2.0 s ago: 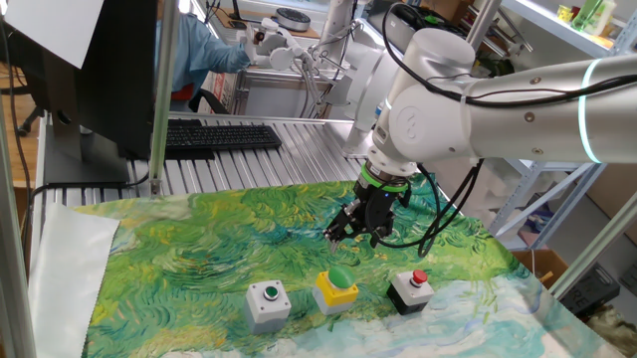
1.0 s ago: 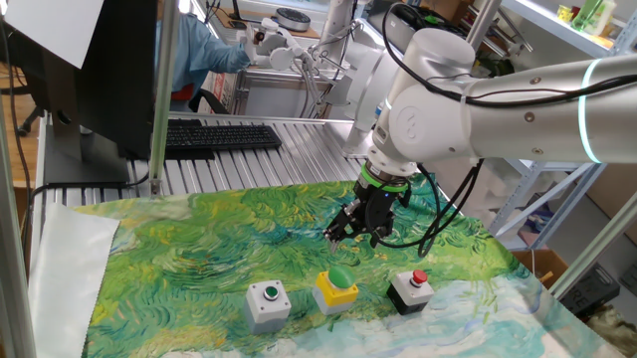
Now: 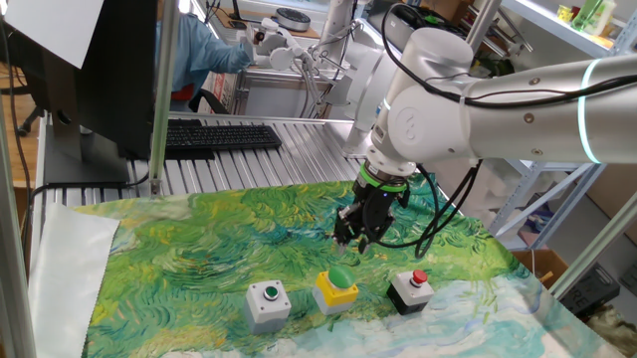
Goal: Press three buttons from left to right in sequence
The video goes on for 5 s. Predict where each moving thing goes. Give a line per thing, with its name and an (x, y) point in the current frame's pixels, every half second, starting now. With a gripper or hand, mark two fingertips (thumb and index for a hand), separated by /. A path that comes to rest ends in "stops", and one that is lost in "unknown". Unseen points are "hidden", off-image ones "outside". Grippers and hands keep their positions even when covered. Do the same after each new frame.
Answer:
operator's gloved hand: (255, 42)/(252, 32) (255, 42)/(252, 32) (255, 42)/(252, 32) (255, 42)/(252, 32) (256, 41)/(253, 32) (262, 40)/(259, 30) (268, 38)/(265, 29) stops
gripper: (337, 252)/(361, 250) (346, 253)/(351, 252) (349, 253)/(349, 253) (349, 253)/(349, 253) (349, 253)/(349, 253) (357, 251)/(357, 251) (374, 250)/(374, 250) stops

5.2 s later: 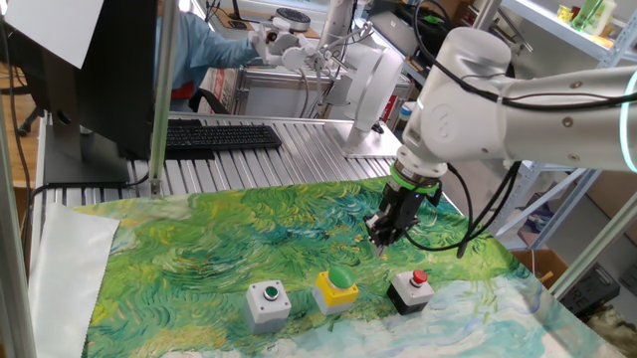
operator's gloved hand: (267, 38)/(264, 29) (264, 38)/(261, 29) (261, 38)/(258, 29) (241, 37)/(237, 27) (233, 39)/(230, 29) (233, 40)/(230, 30) (233, 40)/(230, 30) (233, 40)/(230, 30) (234, 40)/(231, 30) (237, 39)/(234, 29) (247, 39)/(244, 29)
gripper: (374, 253)/(374, 253) (374, 253)/(374, 253) (372, 254)/(372, 254) (372, 255)/(372, 255) (372, 255)/(372, 255) (371, 254)/(371, 254) (372, 254)/(372, 254) (372, 255)/(372, 255) (371, 255)/(371, 255) (382, 249)/(382, 249) (410, 237)/(410, 237)

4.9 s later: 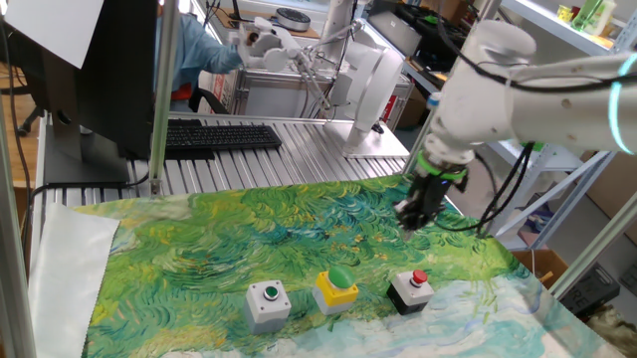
gripper: (410, 237)/(410, 237) (428, 258)/(428, 258) (427, 255)/(427, 255) (434, 244)/(434, 244) (437, 236)/(437, 236) stops

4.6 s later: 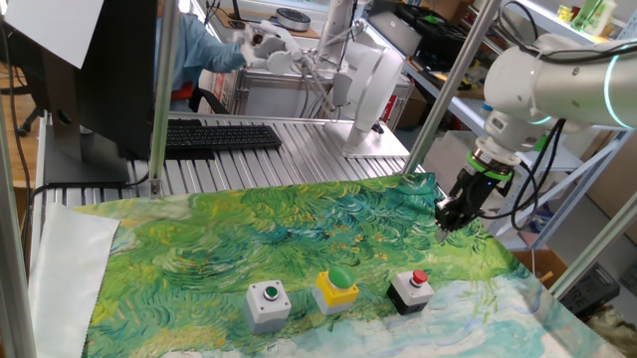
operator's gloved hand: (252, 40)/(249, 30) (246, 39)/(243, 29) (240, 39)/(237, 29) (237, 39)/(234, 29) (238, 40)/(235, 30) (238, 44)/(235, 34) (237, 48)/(234, 38) (236, 49)/(233, 39) (235, 51)/(232, 41) (235, 54)/(232, 44) (234, 57)/(231, 47)
gripper: (435, 238)/(435, 238) (436, 238)/(436, 238) (435, 237)/(435, 237) (436, 238)/(436, 238) (439, 243)/(439, 243) (445, 255)/(445, 255) (436, 262)/(436, 262) (429, 270)/(429, 270) (426, 272)/(426, 272) (419, 276)/(419, 276) (425, 284)/(425, 284)

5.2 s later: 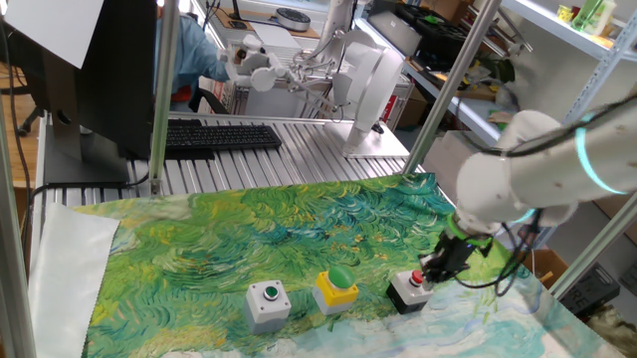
operator's gloved hand: (234, 58)/(231, 48) (237, 44)/(234, 34) (237, 43)/(234, 33) (237, 43)/(234, 33) (237, 43)/(234, 33) (237, 43)/(234, 33) (235, 43)/(232, 33) (235, 43)/(232, 33) (234, 42)/(231, 32) (235, 41)/(232, 32) (239, 41)/(236, 31)
gripper: (424, 286)/(424, 286) (435, 261)/(435, 261) (443, 250)/(443, 250) (442, 251)/(442, 251) (443, 252)/(443, 252) (443, 252)/(443, 252) (438, 250)/(438, 250) stops

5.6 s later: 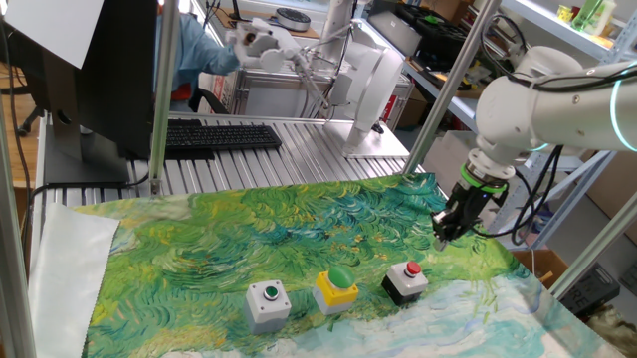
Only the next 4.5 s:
operator's gloved hand: (244, 40)/(241, 30) (257, 41)/(254, 31) (263, 41)/(260, 32) (265, 41)/(262, 31) (265, 41)/(262, 31) (266, 40)/(263, 30) (265, 40)/(262, 30) (256, 38)/(253, 28) (250, 37)/(247, 27) (241, 37)/(238, 27)
gripper: (435, 247)/(435, 247) (434, 246)/(434, 246) (434, 246)/(434, 246) (435, 247)/(435, 247) (434, 247)/(434, 247) (434, 247)/(434, 247) (434, 247)/(434, 247) (427, 245)/(427, 245) (410, 252)/(410, 252) (399, 257)/(399, 257)

